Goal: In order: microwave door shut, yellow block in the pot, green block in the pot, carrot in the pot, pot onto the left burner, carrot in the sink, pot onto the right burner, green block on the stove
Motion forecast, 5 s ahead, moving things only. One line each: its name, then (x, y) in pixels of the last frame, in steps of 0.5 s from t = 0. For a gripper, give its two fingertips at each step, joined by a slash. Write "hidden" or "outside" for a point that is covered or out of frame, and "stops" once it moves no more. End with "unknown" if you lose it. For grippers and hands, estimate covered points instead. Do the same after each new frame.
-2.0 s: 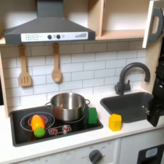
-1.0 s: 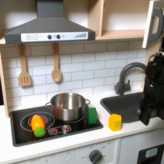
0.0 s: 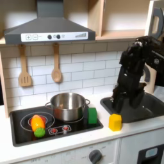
gripper: (117, 110)/(130, 106) (112, 101)/(115, 100) (101, 93)/(101, 93) (92, 83)/(92, 83) (85, 73)/(85, 73) (78, 66)/(78, 66) (72, 61)/(72, 61) (69, 56)/(69, 56) (65, 52)/(65, 52) (64, 45)/(64, 45) (62, 40)/(62, 40)

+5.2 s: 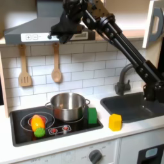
gripper: (60, 39)/(60, 39) (59, 39)/(59, 39) (61, 38)/(61, 38) (60, 38)/(60, 38) (60, 38)/(60, 38) (67, 39)/(67, 39) (77, 40)/(77, 40) (87, 44)/(87, 44) (95, 53)/(95, 53) (101, 64)/(101, 64) (108, 71)/(108, 71)

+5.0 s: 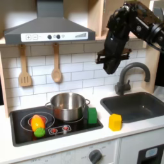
white microwave door: (155, 22) (155, 22) (155, 22) (155, 22) (155, 22) (155, 22) (155, 22) (156, 22) (155, 22) (153, 22) (151, 21)
gripper: (108, 71)/(108, 71) (116, 77)/(116, 77) (121, 82)/(127, 81) (123, 86)/(137, 83) (130, 86)/(145, 83) (139, 84)/(154, 82) (146, 82)/(162, 80) (154, 81)/outside (156, 79)/outside (154, 76)/outside (146, 74)/(161, 73)

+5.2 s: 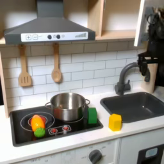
white microwave door: (151, 21) (148, 20) (145, 20) (142, 19) (139, 19) (137, 18) (136, 18) (134, 17) (134, 17) stops
gripper: (143, 73)/(159, 72) (139, 70)/(154, 69) (133, 65)/(147, 64) (126, 63)/(140, 61) (121, 59)/(134, 58) (118, 55)/(131, 54) (113, 53)/(126, 52) (111, 51)/(123, 50) (110, 51)/(123, 50) (109, 50)/(121, 48) (109, 52)/(122, 50)

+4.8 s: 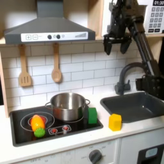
gripper: (108, 52)/(120, 51) (110, 51)/(122, 50) (110, 57)/(123, 55) (112, 62)/(125, 61) (117, 68)/(131, 66) (119, 76)/(133, 74) (119, 76)/(133, 74) (119, 87)/(133, 85) (117, 93)/(131, 91) (117, 98)/(131, 96) (115, 102)/(129, 100)

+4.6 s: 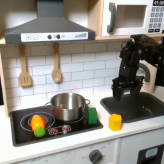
gripper: (117, 99)/(131, 97) (115, 103)/(128, 101) (114, 106)/(126, 104) (114, 110)/(127, 108) (115, 115)/(128, 113) (112, 119)/(125, 116) (111, 122)/(124, 119) (109, 122)/(122, 120) (109, 123)/(122, 120) (109, 123)/(122, 121) (111, 123)/(120, 122)

